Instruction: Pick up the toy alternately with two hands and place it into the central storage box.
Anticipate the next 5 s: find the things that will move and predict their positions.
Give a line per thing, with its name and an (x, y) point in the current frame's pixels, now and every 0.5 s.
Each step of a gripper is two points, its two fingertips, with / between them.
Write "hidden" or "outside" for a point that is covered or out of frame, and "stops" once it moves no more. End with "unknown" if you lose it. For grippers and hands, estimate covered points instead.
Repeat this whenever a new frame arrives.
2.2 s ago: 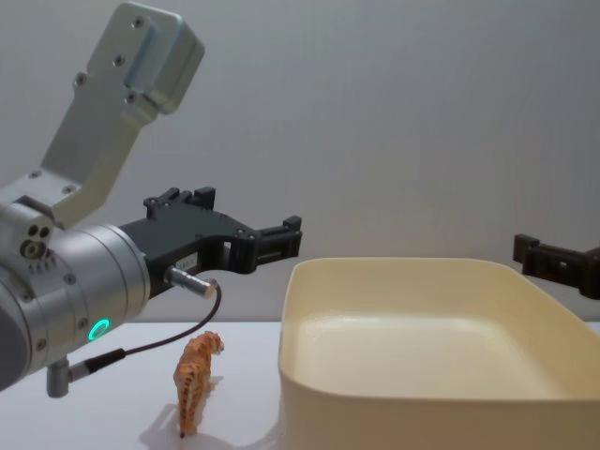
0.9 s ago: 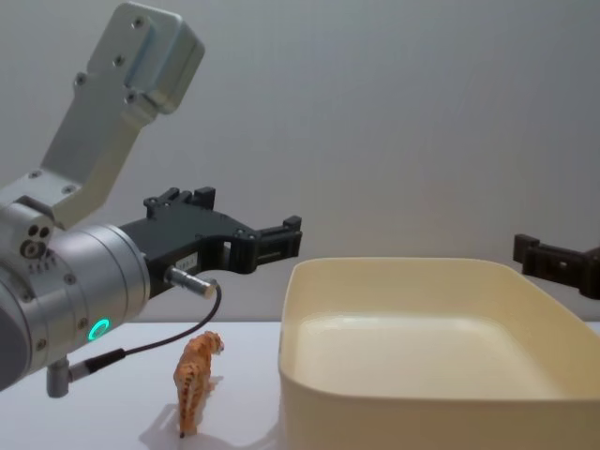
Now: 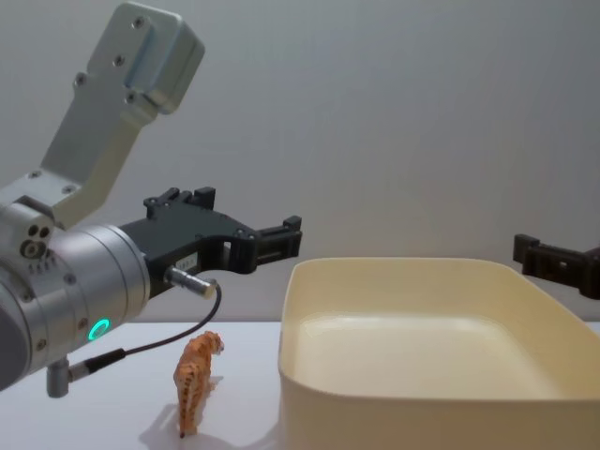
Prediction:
orange toy tiger: (197, 377) (197, 377) (197, 377) (197, 377) (197, 377) (197, 377) (192, 373) (193, 342) (223, 275) (282, 233) (341, 276)
left gripper: (206, 201)/(294, 233) (204, 219)/(292, 250) (186, 266)/(277, 292) (166, 302)/(258, 325) (149, 336)/(238, 355) (146, 359)/(224, 371) (166, 365)/(212, 372) (188, 340)/(211, 344) (220, 273)/(242, 277) (278, 230)/(298, 233) (324, 220)/(349, 225)

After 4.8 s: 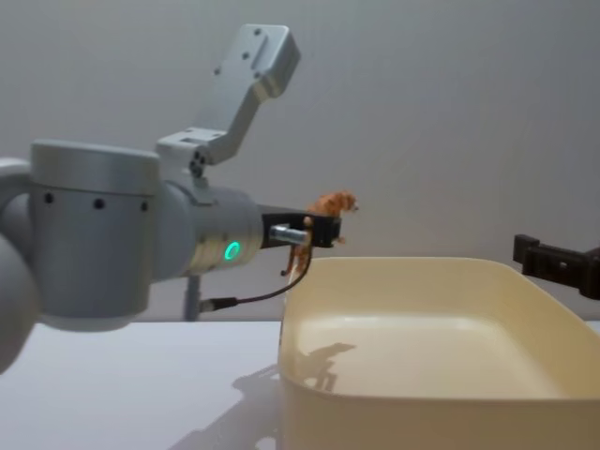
orange toy tiger: (320, 229) (373, 346) stops
left gripper: (317, 224)/(336, 228) (334, 215)/(369, 220) (328, 211)/(386, 219) stops
right gripper: (520, 248)/(598, 230) (520, 248)/(598, 230) (524, 249)/(598, 231) (577, 259)/(598, 240) outside outside outside outside outside outside outside

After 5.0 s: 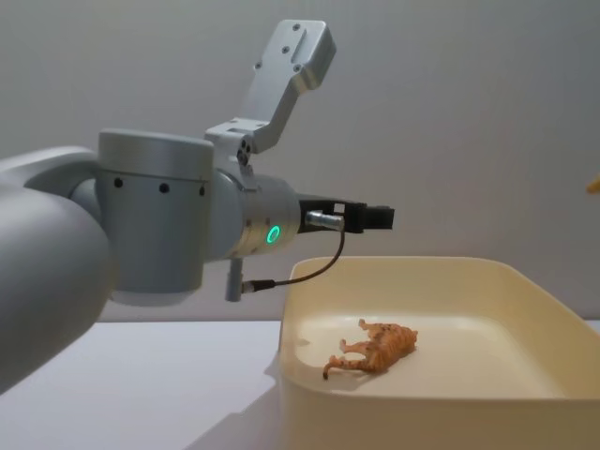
yellow toy lioness: (598, 219) (541, 273) (435, 383) (376, 403) stops
right gripper: outside (535, 238)/(567, 233) (462, 242)/(520, 235) (487, 243)/(554, 235) (565, 245)/(598, 236) outside outside outside outside outside outside

